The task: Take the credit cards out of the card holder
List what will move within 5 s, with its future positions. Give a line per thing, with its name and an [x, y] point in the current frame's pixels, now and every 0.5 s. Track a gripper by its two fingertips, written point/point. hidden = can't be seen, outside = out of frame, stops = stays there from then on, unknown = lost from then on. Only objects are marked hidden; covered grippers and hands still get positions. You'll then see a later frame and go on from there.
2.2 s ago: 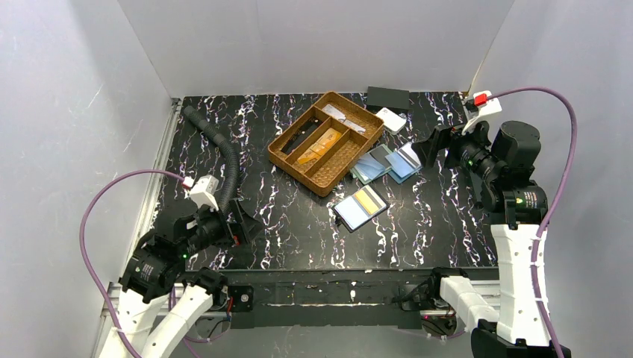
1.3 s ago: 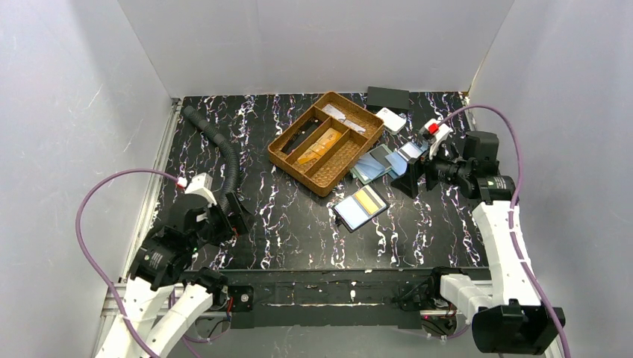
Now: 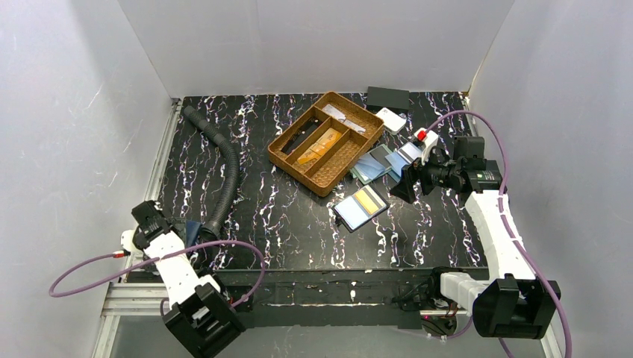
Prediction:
dark blue card holder: [188, 232] [187, 227] [185, 221] [184, 214] [181, 197] [218, 169] [261, 198] [300, 237] [316, 247] [321, 247] [322, 247]
robot's left gripper: [182, 262]/[182, 233] [188, 251]/[187, 230] [190, 232]/[190, 231] [187, 220]/[187, 219] [183, 197]/[184, 196] [225, 173]/[226, 172] [268, 207]/[268, 206] [299, 252]/[300, 252] [308, 257]/[312, 255] [290, 231]/[311, 238] [308, 227]/[322, 250]
robot's right gripper: [390, 190]/[407, 175] [390, 192]/[406, 176] [390, 193]/[405, 176] [390, 193]/[404, 176] [389, 195]/[404, 178] [390, 196]/[405, 178] [391, 199]/[406, 181] [391, 205]/[404, 187] [389, 217]/[398, 196] [371, 242]/[368, 214] [368, 243]/[366, 216]

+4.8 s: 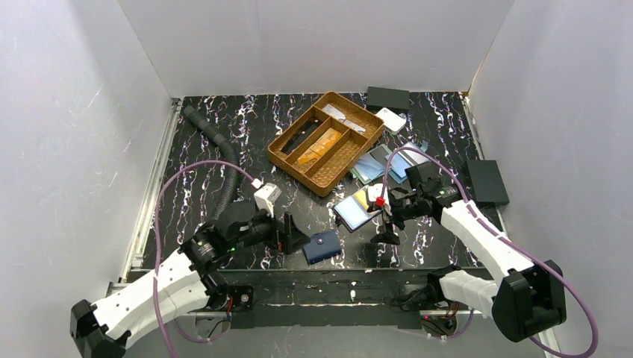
robot's left gripper: [290, 229]/[311, 239] [311, 227]/[323, 251] [316, 227]/[324, 246] [316, 228]/[321, 233] [302, 235]/[311, 236] [301, 234]/[312, 236] [295, 239]/[308, 241] [298, 238]/[313, 240] [299, 235]/[314, 237] [299, 231]/[311, 233] [305, 232]/[314, 234]
robot's right gripper: [370, 240]/[367, 213] [368, 242]/[366, 215] [370, 239]/[369, 211] [370, 239]/[369, 212] [369, 244]/[367, 217] [352, 242]/[351, 223] [332, 235]/[335, 226] [320, 226]/[326, 218] [321, 232]/[324, 226] [322, 231]/[322, 231] [323, 231]/[323, 231]

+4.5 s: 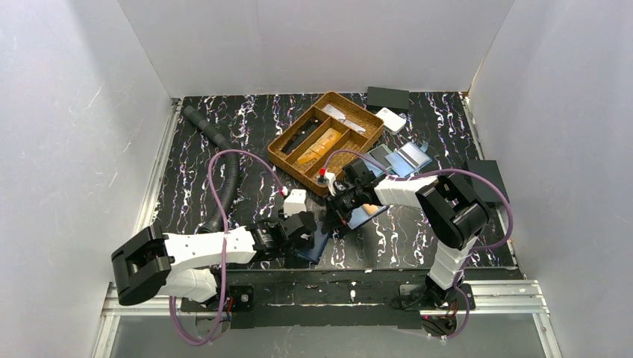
robot's left gripper: [298, 232]/[312, 234] [304, 230]/[313, 232] [302, 234]/[311, 236] [308, 235]/[309, 235] [288, 233]/[289, 233] [291, 234]/[292, 234] [313, 224]/[314, 224] [306, 224]/[307, 224] [269, 234]/[271, 234] [262, 226]/[286, 220] [287, 235]/[306, 234]
robot's right gripper: [323, 230]/[323, 230] [322, 232]/[322, 232] [323, 232]/[323, 232] [323, 232]/[323, 232] [324, 230]/[324, 230] [331, 231]/[332, 220] [348, 223]/[347, 205] [355, 228]/[352, 211] [358, 232]/[354, 214] [370, 231]/[369, 208] [377, 228]/[378, 203]

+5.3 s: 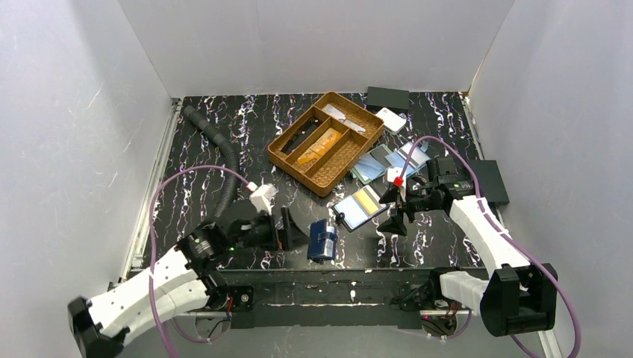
dark blue card holder: [322, 240] hidden hidden hidden [313, 234] [313, 234] [314, 233] [317, 231] [318, 229] [311, 232] [306, 234]
robot's left gripper: [290, 239]/[310, 240] [306, 246]/[337, 253] [299, 244]/[326, 249] [291, 243]/[302, 242] [290, 231]/[307, 234] [291, 218]/[307, 233] [294, 225]/[306, 243] [301, 227]/[301, 228] [308, 238]/[309, 238] [301, 242]/[302, 242] [292, 245]/[292, 245]
robot's right gripper: [376, 228]/[378, 203] [376, 228]/[378, 203] [376, 228]/[377, 203] [376, 228]/[377, 203] [376, 229]/[376, 204] [376, 229]/[376, 205] [376, 230]/[376, 205] [376, 231]/[376, 206] [364, 249]/[357, 224] [339, 255]/[332, 231] [320, 240]/[319, 233]

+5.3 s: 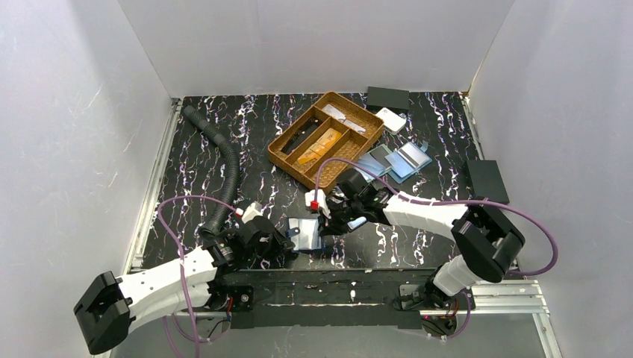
robot's left gripper: [291, 245]/[292, 245] [287, 247]/[289, 246] [277, 252]/[283, 248] [268, 257]/[279, 250] [267, 254]/[279, 248] [281, 244]/[296, 244] [296, 226]/[316, 233] [314, 239]/[333, 258] [301, 232]/[319, 244] [291, 234]/[308, 240] [294, 237]/[300, 239]
robot's right gripper: [318, 234]/[318, 231] [317, 232]/[317, 232] [312, 228]/[312, 227] [307, 227]/[308, 225] [306, 230]/[307, 228] [305, 233]/[307, 230] [309, 235]/[311, 231] [315, 232]/[316, 227] [322, 225]/[323, 221] stops

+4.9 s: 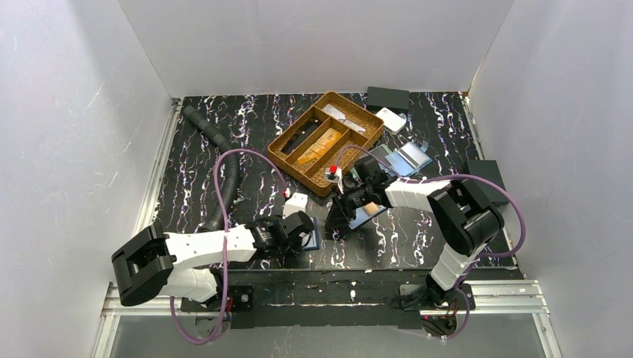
dark blue card holder: [302, 236] [313, 240] [339, 247] stops
robot's left gripper: [294, 237]/[299, 239] [298, 246]/[299, 247] [335, 248]/[336, 248] [328, 241]/[328, 241] [326, 241]/[327, 241] [326, 242]/[327, 242] [328, 242]/[328, 242] [326, 241]/[330, 241] [305, 231]/[315, 231] [327, 238]/[336, 241] [327, 243]/[334, 245]
robot's right gripper: [325, 227]/[325, 222] [332, 218]/[332, 209] [355, 245]/[352, 227] [359, 252]/[351, 233] [356, 246]/[348, 229] [355, 246]/[348, 228] [350, 240]/[346, 230] [339, 230]/[339, 222] [333, 233]/[335, 222] [330, 232]/[332, 219] [334, 228]/[337, 217]

